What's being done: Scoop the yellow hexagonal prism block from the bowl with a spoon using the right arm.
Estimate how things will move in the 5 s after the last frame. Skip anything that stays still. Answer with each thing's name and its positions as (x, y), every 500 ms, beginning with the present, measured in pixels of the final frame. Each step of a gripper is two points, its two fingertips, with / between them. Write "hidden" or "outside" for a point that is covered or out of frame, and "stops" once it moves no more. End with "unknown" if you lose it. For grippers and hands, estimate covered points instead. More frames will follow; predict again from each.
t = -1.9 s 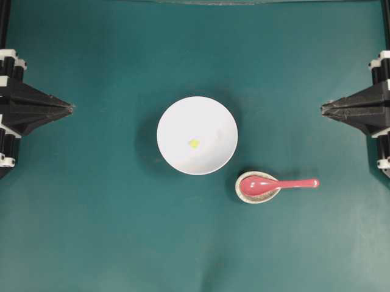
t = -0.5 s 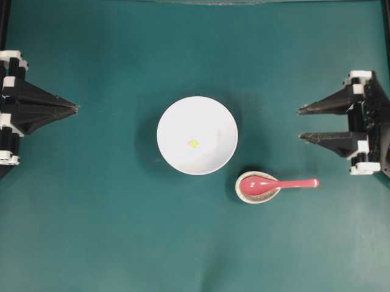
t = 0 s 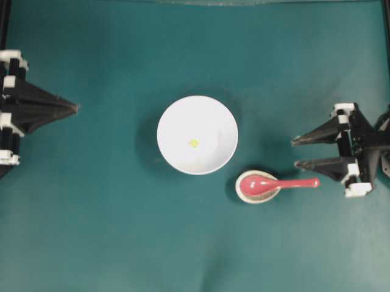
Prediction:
right gripper: (292, 142)/(295, 164) (283, 165)/(286, 187) (282, 168)/(285, 189) (282, 171)/(283, 191) (282, 173)/(283, 193) (282, 174)/(283, 193) (282, 177)/(283, 190) (285, 177)/(286, 188) (287, 177)/(288, 188) (286, 176)/(287, 186) (284, 174)/(285, 186)

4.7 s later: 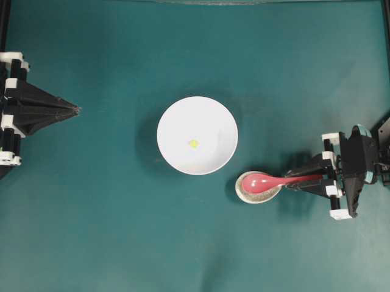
right gripper: (285, 175)/(286, 186) (284, 174)/(285, 187) (282, 174)/(283, 189) (280, 176)/(281, 191) (280, 177)/(282, 189) (281, 179)/(282, 186) (282, 180)/(283, 187) (281, 177)/(283, 188) (288, 173)/(291, 193) (286, 171)/(288, 192) (284, 170)/(285, 191)

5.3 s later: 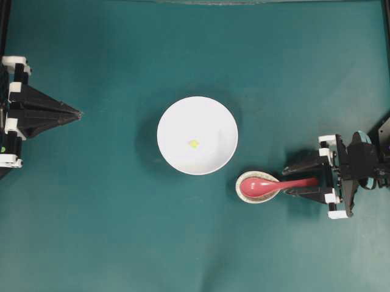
red spoon: (275, 185) (275, 185) (274, 183) (271, 177) (250, 160) (237, 135) (228, 133) (226, 134) (224, 135) (215, 138) (204, 139)
yellow hexagonal block: (194, 144) (194, 144) (194, 144) (194, 144) (194, 144) (194, 144) (194, 144) (194, 144) (194, 144) (186, 142) (175, 139)
right gripper: (282, 172)/(283, 192) (282, 174)/(283, 193) (282, 177)/(283, 187) (281, 171)/(281, 182) (263, 153)/(262, 164) (250, 126)/(248, 136) (238, 124)/(237, 132) (233, 126)/(232, 133) (229, 128)/(228, 134) (221, 132)/(219, 138) (212, 134)/(211, 140)

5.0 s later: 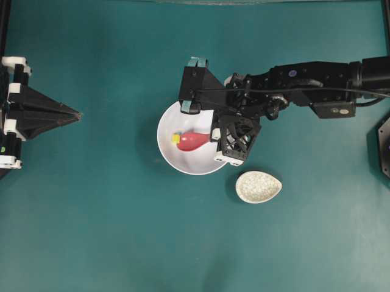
red spoon: (205, 139) (201, 137) (199, 136) (196, 136) (195, 136) (195, 134) (198, 132) (218, 139) (251, 155) (265, 169) (274, 181)
yellow hexagonal block: (175, 139) (172, 137) (169, 134) (178, 138) (177, 139) (176, 140) (187, 151) (193, 153) (191, 144) stops
right gripper: (212, 134)/(211, 140) (210, 133)/(209, 139) (210, 131)/(208, 138) (207, 131)/(206, 138) (207, 131)/(205, 138) (205, 129)/(204, 134) (207, 124)/(207, 129) (229, 131)/(229, 135) (266, 146)/(266, 151) (279, 160)/(278, 165) (287, 173)/(287, 178)

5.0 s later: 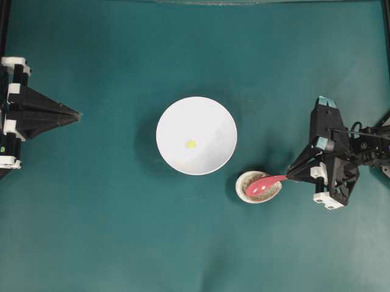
red spoon: (274, 181) (274, 182) (273, 185) (273, 185) (273, 185) (273, 185) (273, 185) (273, 185) (275, 177) (264, 159) (254, 141)
right gripper: (287, 173)/(286, 178) (285, 168)/(285, 178) (281, 161)/(280, 181) (283, 166)/(283, 186) (285, 172)/(286, 192) (286, 173)/(288, 194) (286, 175)/(288, 193) (286, 178)/(287, 190) (291, 170)/(291, 182) (284, 151)/(282, 162) (272, 130)/(270, 141)

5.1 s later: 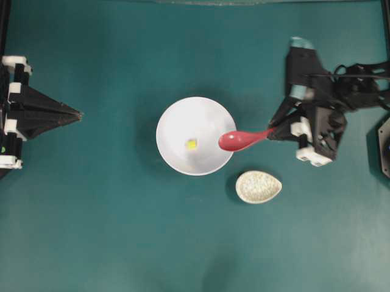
red spoon: (252, 137) (241, 135) (230, 136) (225, 138) (216, 137) (207, 136) (202, 135) (204, 133) (200, 130) (198, 129) (196, 128)
yellow hexagonal block: (191, 144) (191, 144) (191, 144) (191, 144) (185, 142) (178, 141) (172, 138) (171, 134) (168, 131) (169, 130) (171, 129)
right gripper: (269, 126)/(268, 137) (250, 125)/(249, 134) (238, 128)/(238, 134) (232, 129)/(232, 136) (224, 129)/(223, 136) (215, 130)/(214, 136) (214, 128)/(213, 135) (215, 126)/(214, 134) (211, 125)/(210, 132) (210, 123)/(208, 131) (208, 122)/(206, 129)

